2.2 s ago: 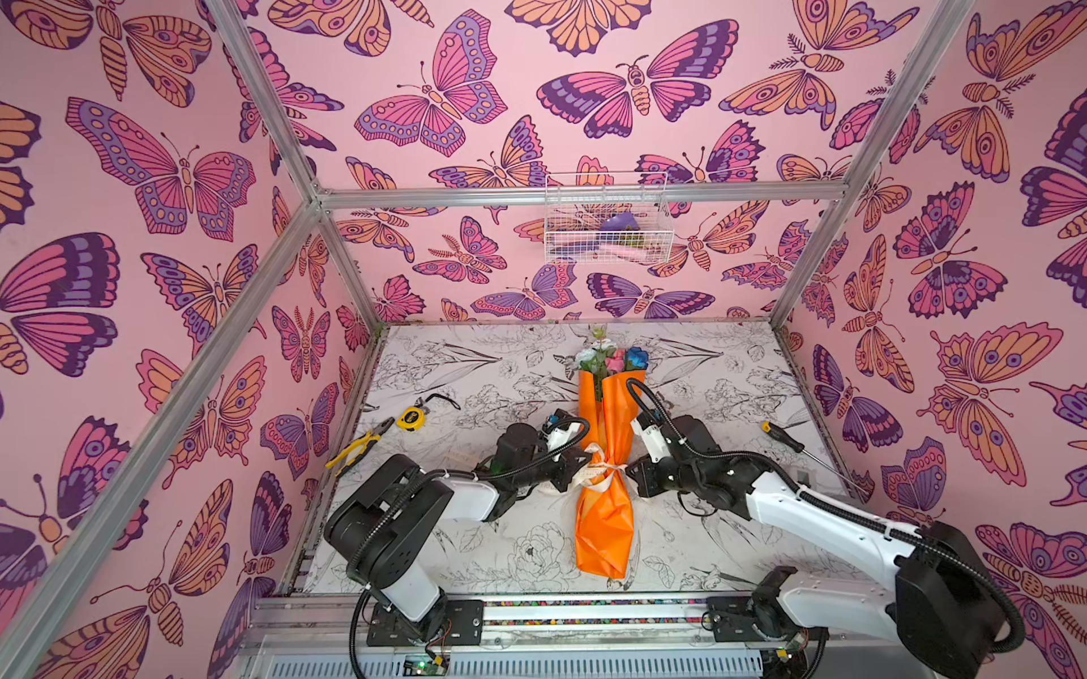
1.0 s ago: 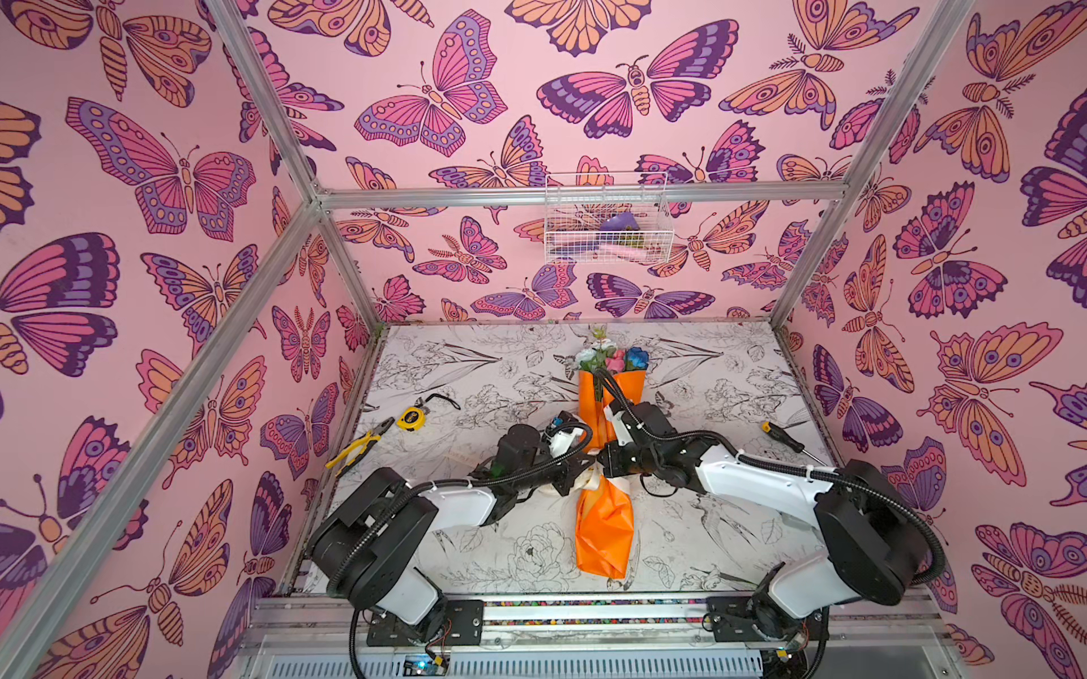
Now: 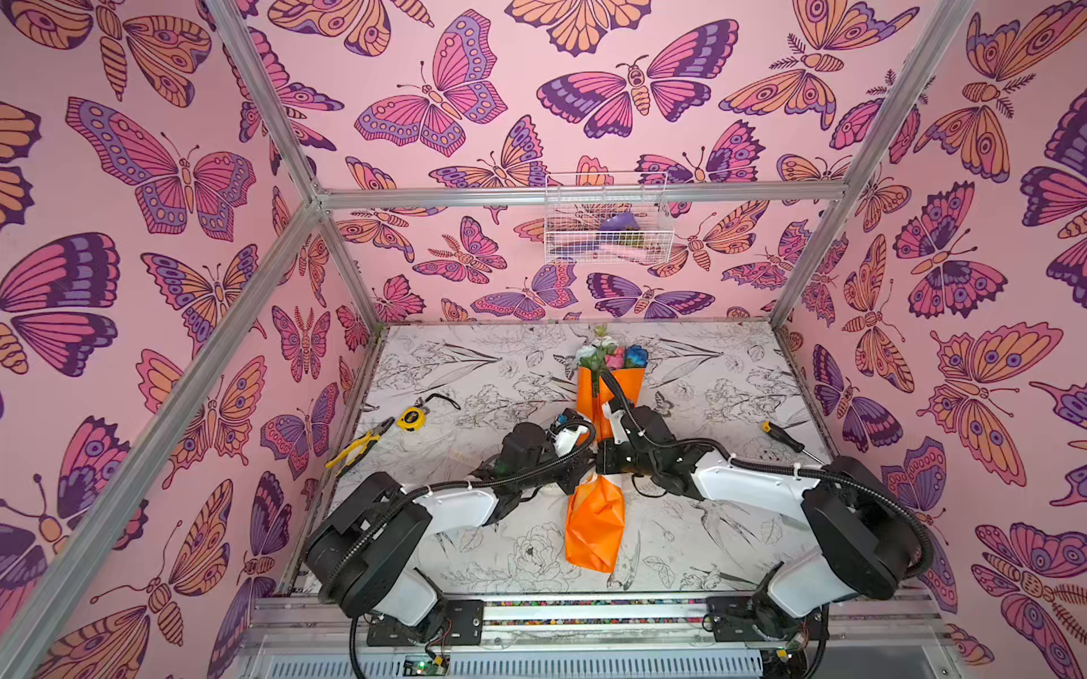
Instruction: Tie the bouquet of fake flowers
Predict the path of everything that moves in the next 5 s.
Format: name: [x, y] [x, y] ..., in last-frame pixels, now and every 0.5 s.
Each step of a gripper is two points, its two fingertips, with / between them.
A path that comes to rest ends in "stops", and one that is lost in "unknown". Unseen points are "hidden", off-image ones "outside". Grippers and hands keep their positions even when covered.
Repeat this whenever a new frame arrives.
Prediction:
robot's left gripper: [599, 457]/[601, 459] [600, 468]/[600, 468] [599, 473]/[599, 473] [598, 473]/[598, 473] [599, 473]/[599, 473] [599, 473]/[599, 473] [594, 470]/[601, 475] [576, 454]/[589, 460] [578, 446]/[591, 450] [584, 453]/[594, 455] [589, 453]/[589, 453]
robot's right gripper: [588, 452]/[588, 452] [592, 455]/[594, 455] [594, 454]/[602, 454] [600, 455]/[609, 455] [585, 452]/[605, 450] [602, 456]/[610, 455] stops

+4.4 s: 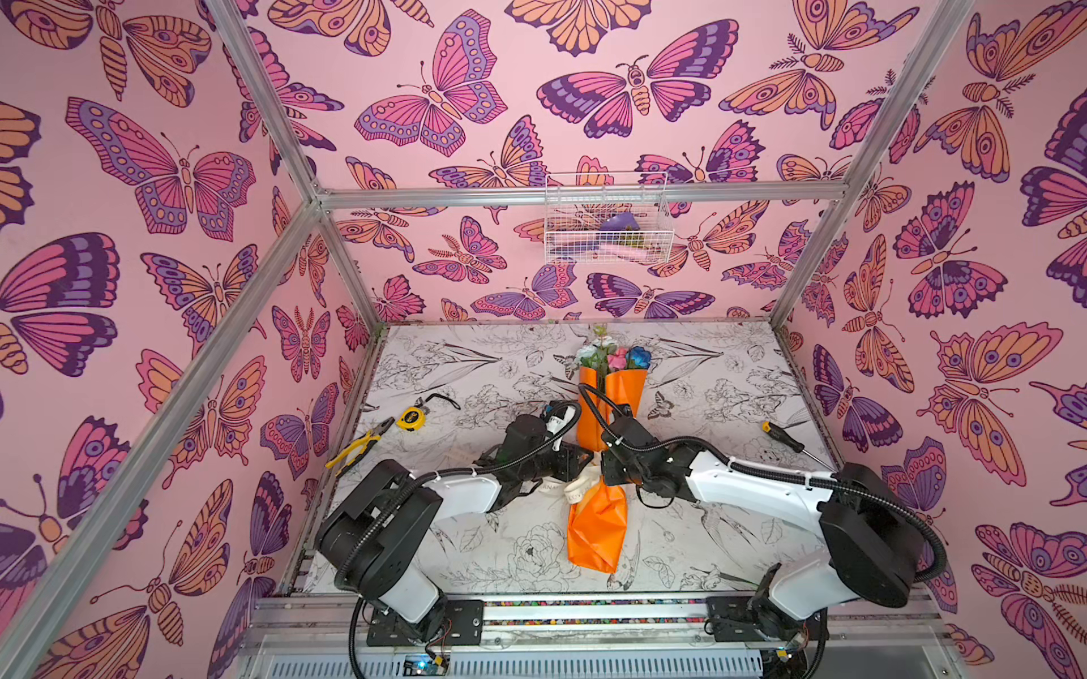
robot's left gripper: [583, 452]/[593, 455] [587, 454]/[589, 455] [593, 442]/[594, 442] [599, 445]/[599, 445] [598, 443]/[598, 443] [596, 442]/[596, 442] [599, 441]/[599, 441] [599, 447]/[603, 450] [566, 452]/[581, 461] [563, 485]/[582, 499] [575, 487]/[587, 502]
robot's right gripper: [605, 462]/[613, 461] [606, 462]/[613, 461] [604, 457]/[614, 456] [610, 445]/[624, 442] [596, 446]/[607, 443] [596, 446]/[603, 443] [595, 452]/[605, 447] [598, 438]/[600, 438] stops

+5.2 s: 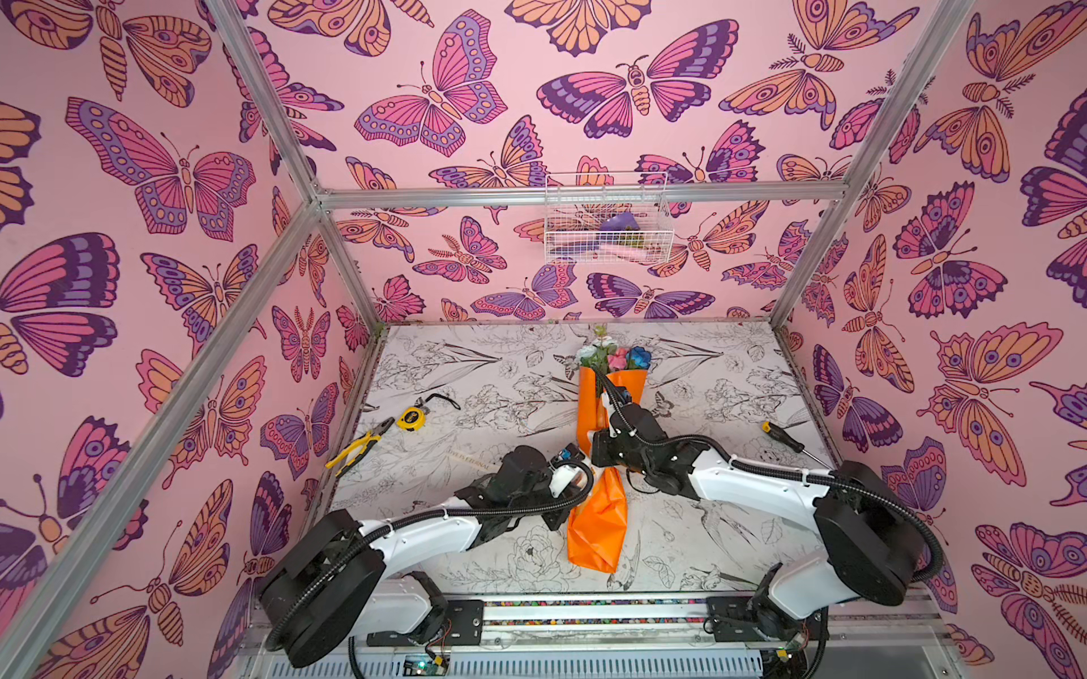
orange-wrapped flower bouquet: [605, 453] [605, 453] [607, 452] [608, 452] [608, 452] [605, 452] [602, 452] [603, 452] [612, 448] [622, 444] [625, 440]
cream ribbon: [583, 477] [588, 470] [590, 469] [593, 468] [599, 467] [598, 467] [596, 468] [598, 470] [603, 470] [609, 470] [613, 466]
robot's left gripper: [583, 493]/[586, 497] [579, 492]/[579, 492] [570, 474]/[570, 474] [573, 479]/[573, 479] [567, 477]/[567, 477] [554, 469]/[555, 469] [544, 469]/[544, 469] [538, 468]/[538, 468] [537, 469]/[537, 469] [562, 464]/[562, 464] [562, 464]/[563, 464]
robot's right gripper: [591, 437]/[591, 437] [611, 445]/[611, 445] [630, 444]/[632, 445] [616, 437]/[621, 438] [645, 455]/[646, 455] [667, 464]/[667, 464] [664, 470]/[664, 471] [672, 466]/[673, 466] [679, 462]/[680, 463] [700, 448]/[700, 448] [700, 452]/[700, 452]

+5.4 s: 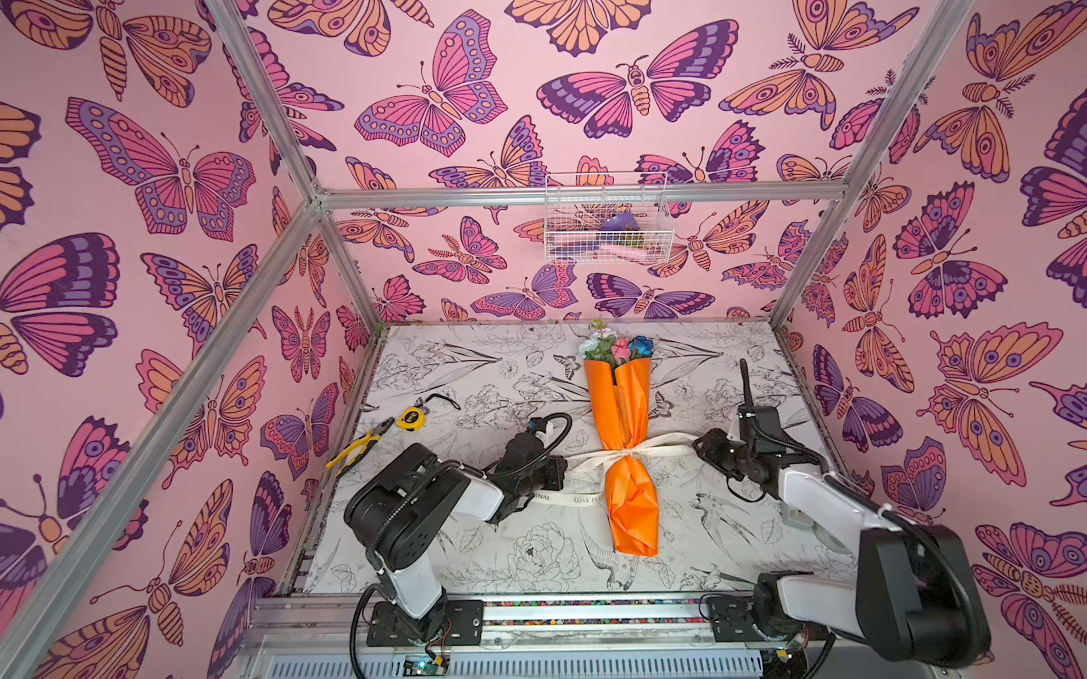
cream ribbon: [613, 465] [594, 470] [594, 470] [594, 470] [594, 470] [591, 474] [591, 475] [592, 475] [597, 479] stops
robot's right gripper: [693, 444]/[706, 453] [676, 447]/[695, 454] [630, 473]/[650, 478] [630, 471]/[637, 473] [629, 474]/[643, 477] [616, 474]/[639, 472] [631, 478]/[632, 477] [623, 506]/[623, 505] [617, 543]/[631, 538] [648, 443]/[671, 444] [644, 435]/[661, 441]

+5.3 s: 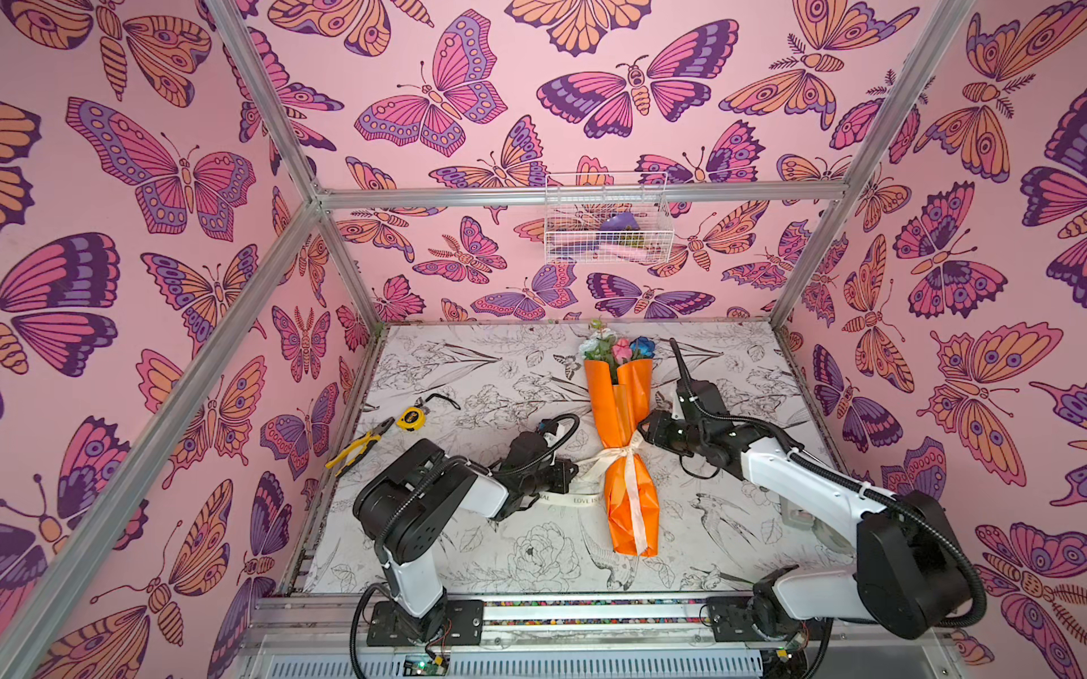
robot's right gripper: [638, 426]/[654, 433] [632, 427]/[647, 435] [638, 430]/[652, 439] [632, 437]/[640, 442] [633, 434]/[642, 438] [635, 430]/[635, 430] [659, 447]/[659, 447] [649, 447]/[663, 453] [650, 416]/[671, 424] [632, 422]/[650, 432] [629, 424]/[641, 430]

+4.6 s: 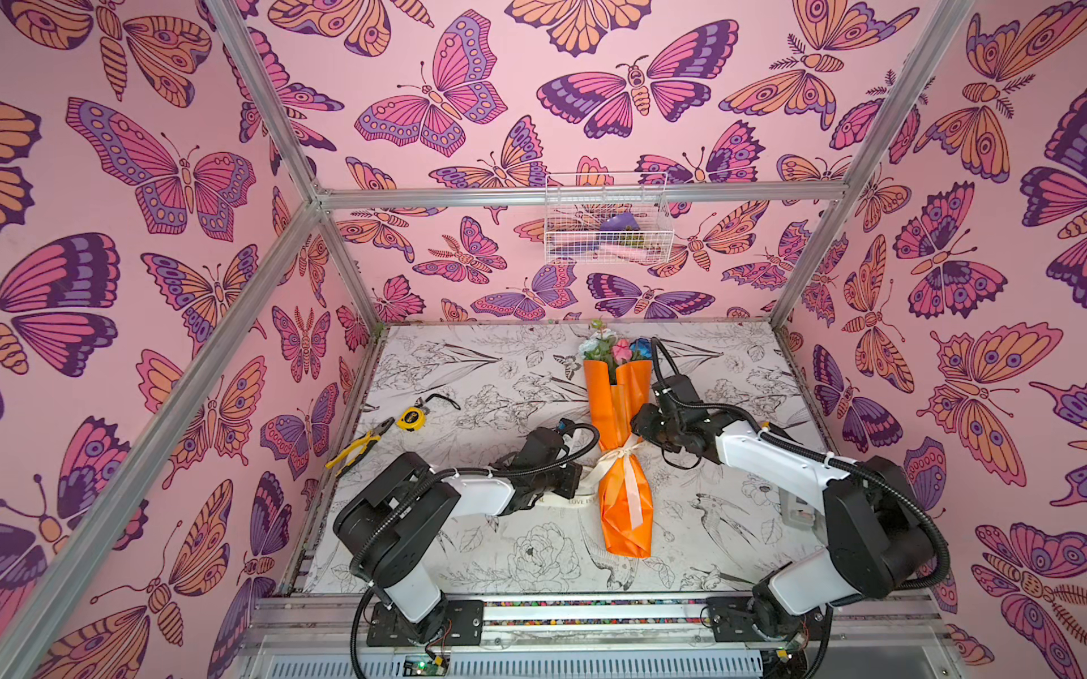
robot's left gripper: [581, 472]/[581, 472] [581, 471]/[581, 472] [581, 472]/[581, 472] [578, 470]/[578, 470] [565, 471]/[565, 471] [561, 472]/[562, 472] [561, 470]/[561, 470] [570, 462]/[570, 463] [554, 435]/[581, 449] [451, 408]/[500, 410] [402, 451]/[448, 445]
robot's right gripper: [631, 421]/[649, 431] [629, 424]/[640, 431] [636, 432]/[637, 432] [642, 429]/[642, 429] [661, 445]/[662, 445] [675, 443]/[676, 443] [679, 450]/[679, 450] [664, 435]/[675, 439] [667, 432]/[688, 439] [715, 421]/[761, 436] [713, 435]/[761, 437]

